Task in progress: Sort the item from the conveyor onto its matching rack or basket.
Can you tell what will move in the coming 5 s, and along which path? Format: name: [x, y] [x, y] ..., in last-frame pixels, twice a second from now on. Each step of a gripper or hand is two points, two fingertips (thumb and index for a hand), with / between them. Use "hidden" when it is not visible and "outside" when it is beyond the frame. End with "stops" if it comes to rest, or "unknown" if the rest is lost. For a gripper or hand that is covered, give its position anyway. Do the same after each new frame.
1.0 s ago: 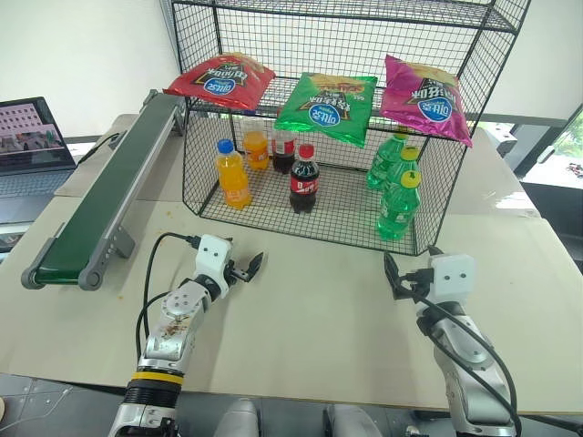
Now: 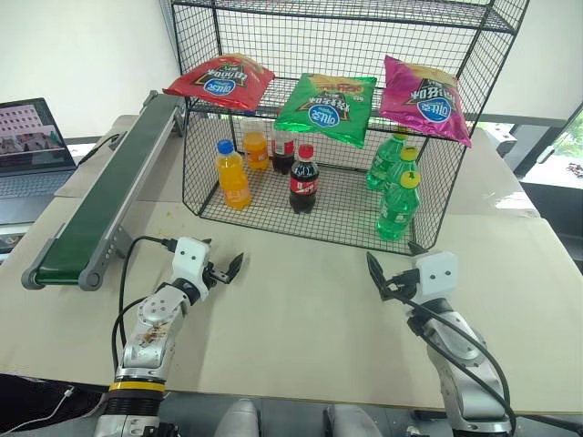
red chip bag: [223, 81] [170, 73] [117, 76] [149, 107] [134, 129] [119, 151] [103, 176] [79, 210] [55, 252] [49, 275] [130, 117]
left gripper: [211, 239]/[243, 253] [212, 237]/[245, 251] [211, 233]/[244, 247] [181, 236]/[212, 253] [109, 249]/[136, 272] [37, 262]/[60, 291] [22, 278]/[46, 307] [25, 273]/[46, 303] [22, 277]/[44, 304] [32, 286]/[36, 295] [133, 111]/[133, 122]
right gripper: [367, 251]/[409, 242] [366, 252]/[407, 242] [365, 250]/[406, 240] [352, 253]/[387, 236] [320, 264]/[342, 229] [287, 275]/[296, 223] [271, 271]/[276, 214] [270, 268]/[275, 211] [267, 265]/[273, 208] [267, 262]/[274, 206] [287, 214]/[311, 170]
human hand: outside [138, 59]/[164, 96] [90, 81]/[113, 89] [141, 106]/[148, 118] outside outside outside outside outside outside outside

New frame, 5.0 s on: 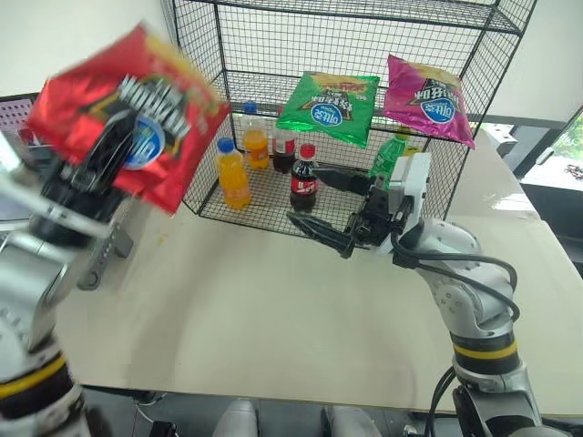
red chip bag: [130, 117] [207, 58] [232, 71] [217, 70] [220, 71] [222, 84] [222, 84] [234, 78] [226, 71] [224, 73] [222, 79]
left gripper: [133, 111]/[133, 122] [204, 46]/[203, 58] [229, 62]/[229, 71] [210, 53]/[215, 73] [204, 36]/[219, 82] [203, 52]/[210, 98] [200, 81]/[206, 96] [223, 81]/[224, 91] [212, 72]/[213, 81] [210, 68]/[212, 78] [200, 104]/[201, 146]
right gripper: [287, 214]/[311, 170] [302, 177]/[344, 138] [308, 160]/[357, 120] [305, 154]/[354, 112] [302, 154]/[352, 113] [300, 157]/[349, 117] [299, 159]/[347, 119] [301, 162]/[349, 124] [302, 161]/[351, 125] [302, 162]/[351, 125] [314, 201]/[354, 168]

